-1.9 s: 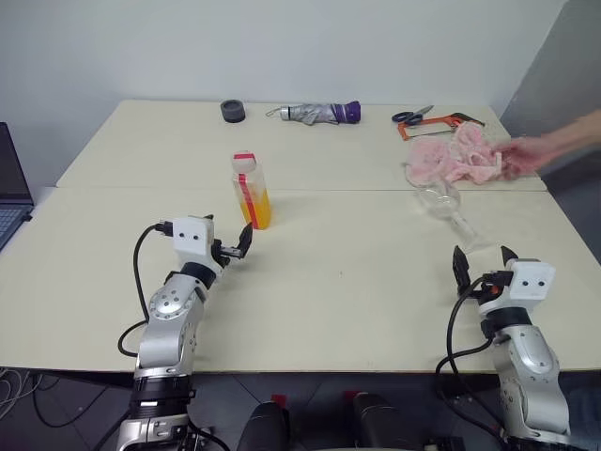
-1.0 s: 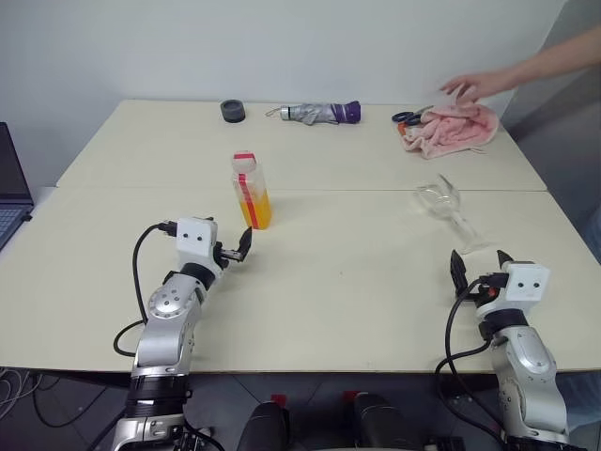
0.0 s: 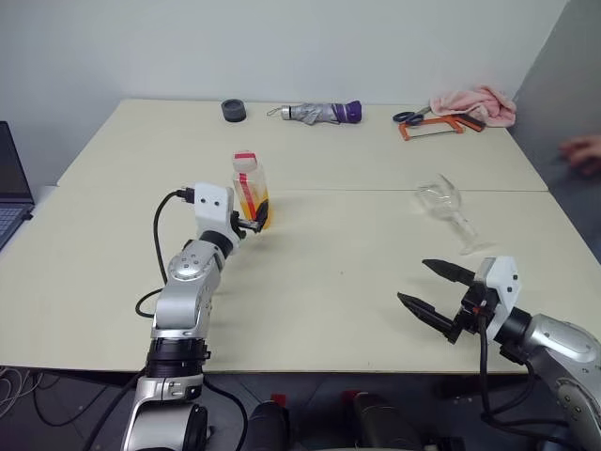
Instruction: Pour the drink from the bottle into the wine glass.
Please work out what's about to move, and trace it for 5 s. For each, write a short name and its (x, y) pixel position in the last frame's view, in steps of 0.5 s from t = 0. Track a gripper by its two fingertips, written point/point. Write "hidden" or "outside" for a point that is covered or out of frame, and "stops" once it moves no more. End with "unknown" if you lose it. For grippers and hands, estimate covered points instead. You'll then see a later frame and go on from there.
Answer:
clear bottle of orange drink: (252, 193) (252, 193) (252, 193) (252, 193) (257, 191) (300, 204) (348, 232) (360, 250) (361, 254) (361, 252) (357, 261)
bottle cap with red stripe: (244, 161) (244, 161) (244, 161) (244, 161) (251, 158) (295, 169) (347, 198) (365, 220) (367, 225) (366, 224) (365, 233)
left gripper: (226, 193)/(267, 199) (234, 180)/(275, 186) (238, 171)/(278, 176) (241, 170)/(276, 176) (246, 169)/(273, 173) (296, 178)/(318, 188) (358, 207)/(369, 226) (374, 230)/(380, 252) (375, 236)/(380, 257) (375, 234)/(380, 256) (377, 244)/(378, 269)
right gripper: (397, 293)/(422, 261) (384, 286)/(408, 253) (374, 277)/(398, 244) (370, 272)/(394, 239) (368, 265)/(393, 233) (391, 258)/(423, 231) (378, 242)/(411, 209) (354, 232)/(388, 199) (344, 232)/(376, 200) (347, 226)/(365, 208) (352, 245)/(356, 219)

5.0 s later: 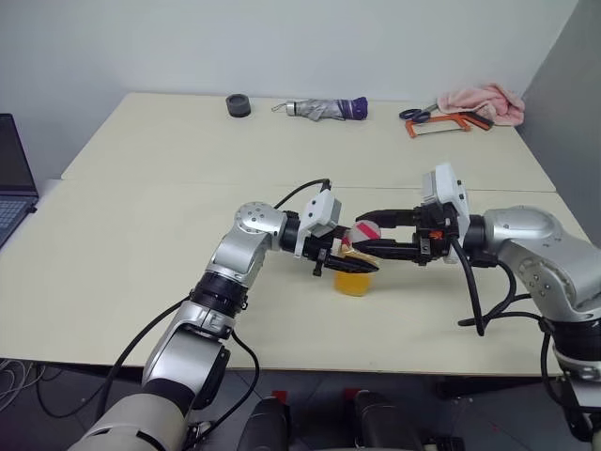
clear bottle of orange drink: (357, 261) (365, 252) (368, 247) (361, 250) (359, 247) (366, 236) (366, 238) (356, 240) (359, 242) (356, 242) (353, 240)
bottle cap with red stripe: (365, 233) (375, 226) (380, 221) (372, 223) (370, 220) (380, 210) (380, 211) (367, 214) (367, 212) (364, 211) (362, 210)
left gripper: (377, 244)/(378, 269) (380, 236)/(384, 258) (381, 231)/(387, 253) (378, 234)/(382, 256) (379, 231)/(382, 254) (384, 219)/(391, 240) (384, 221)/(391, 242) (374, 224)/(379, 246) (374, 225)/(380, 248) (371, 225)/(377, 247) (368, 223)/(375, 245)
right gripper: (352, 245)/(356, 219) (356, 221)/(390, 201) (359, 213)/(393, 201) (353, 225)/(369, 208) (352, 228)/(370, 200) (355, 213)/(399, 192) (356, 210)/(397, 194) (347, 215)/(369, 198) (346, 226)/(366, 193) (340, 218)/(377, 186) (352, 207)/(393, 179)

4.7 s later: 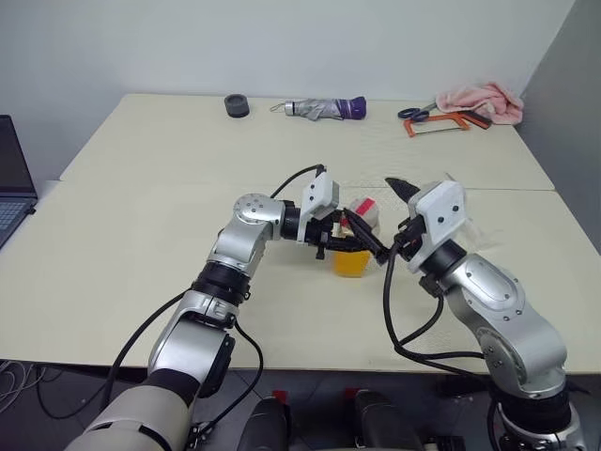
bottle cap with red stripe: (363, 210) (361, 210) (358, 210) (356, 210) (355, 209) (353, 209) (353, 209) (354, 210) (354, 211) (357, 210) (391, 221)
left gripper: (370, 224)/(377, 246) (367, 222)/(374, 244) (364, 221)/(372, 243) (362, 220)/(369, 241) (361, 220)/(368, 241) (359, 218)/(365, 240) (360, 219)/(366, 241) (361, 222)/(366, 244) (363, 224)/(367, 246) stops
right gripper: (344, 208)/(385, 179) (357, 207)/(399, 180) (370, 207)/(413, 181) (372, 210)/(415, 184) (360, 218)/(401, 188) (360, 224)/(399, 194) (348, 235)/(383, 201) (341, 231)/(372, 197) (335, 226)/(361, 194) (340, 215)/(358, 196) (374, 223)/(395, 210)

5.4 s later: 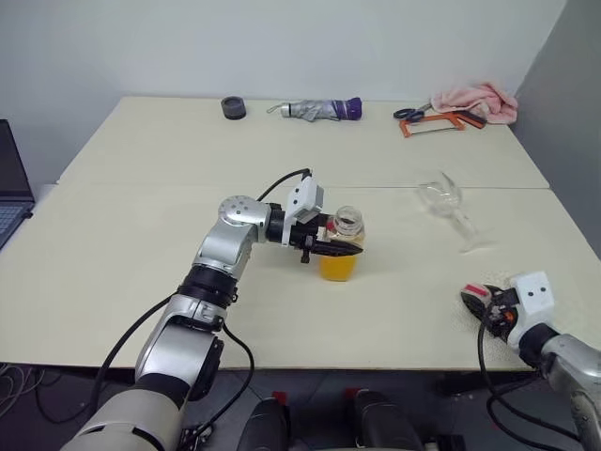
clear bottle of orange drink: (342, 244) (318, 221) (260, 181) (237, 179) (233, 181) (233, 181) (229, 181) stops
clear wine glass: (453, 211) (453, 211) (453, 211) (453, 211) (453, 211) (453, 211) (453, 211) (453, 211) (454, 210) (417, 180) (387, 174)
left gripper: (359, 227)/(363, 250) (328, 200)/(339, 218) (253, 159)/(276, 166) (225, 161)/(254, 166) (219, 176)/(259, 181) (205, 207)/(246, 213) (300, 228)/(321, 262) (331, 231)/(339, 272) (332, 230)/(341, 272) (305, 223)/(322, 257) (287, 219)/(308, 248)
right gripper: (461, 293)/(482, 285) (447, 260)/(486, 241) (332, 245)/(356, 207) (310, 241)/(333, 204) (308, 246)/(331, 209) (331, 257)/(357, 224) (438, 207)/(475, 194) (441, 219)/(470, 204) (459, 226)/(469, 217) (415, 199)/(423, 195) (375, 194)/(383, 192)

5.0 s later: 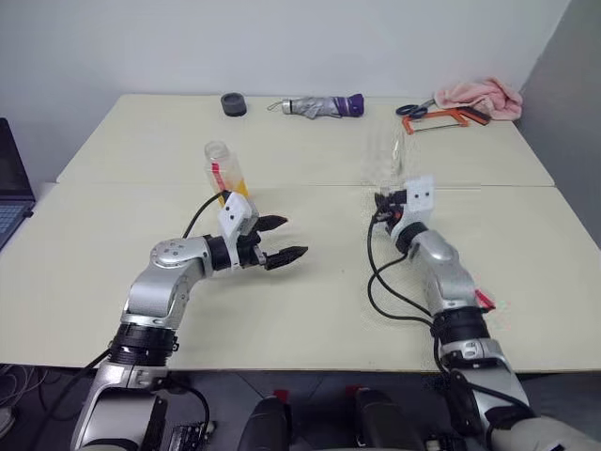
clear wine glass: (387, 174) (381, 202) (383, 220) (369, 193) (344, 194) (345, 198) (346, 200) (346, 200) (349, 200) stops
left gripper: (287, 219)/(308, 248) (292, 232)/(306, 266) (286, 239)/(299, 273) (285, 233)/(299, 269) (274, 203)/(292, 238) (269, 182)/(290, 218) (265, 191)/(287, 225) (259, 203)/(283, 235) (230, 201)/(262, 222) (208, 195)/(246, 208) (206, 183)/(245, 193)
right gripper: (375, 194)/(383, 192) (369, 218)/(378, 216) (367, 236)/(377, 234) (351, 210)/(360, 208) (330, 209)/(339, 208) (326, 213)/(347, 210) (336, 240)/(364, 225) (351, 265)/(377, 243) (347, 286)/(370, 255) (344, 302)/(364, 263) (338, 288)/(360, 247)

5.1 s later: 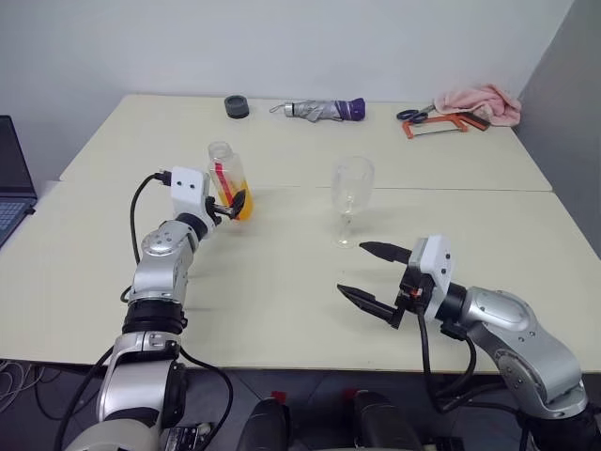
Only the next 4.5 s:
clear bottle of orange drink: (230, 181) (229, 181) (259, 167) (292, 149) (319, 135) (322, 127) (325, 117) (325, 114) (327, 110) (327, 109)
left gripper: (206, 180)/(245, 190) (212, 174)/(244, 182) (248, 165)/(267, 162) (287, 153)/(298, 138) (319, 144)/(323, 119) (320, 139)/(326, 112) (321, 129)/(328, 101) (322, 126)/(329, 98) (323, 121)/(330, 93) (324, 120)/(331, 92)
right gripper: (337, 286)/(359, 244) (331, 279)/(351, 235) (342, 256)/(369, 219) (357, 230)/(390, 199) (368, 215)/(406, 188) (373, 225)/(409, 197) (378, 228)/(414, 201) (378, 232)/(414, 206) (374, 232)/(411, 206) (369, 241)/(405, 213)

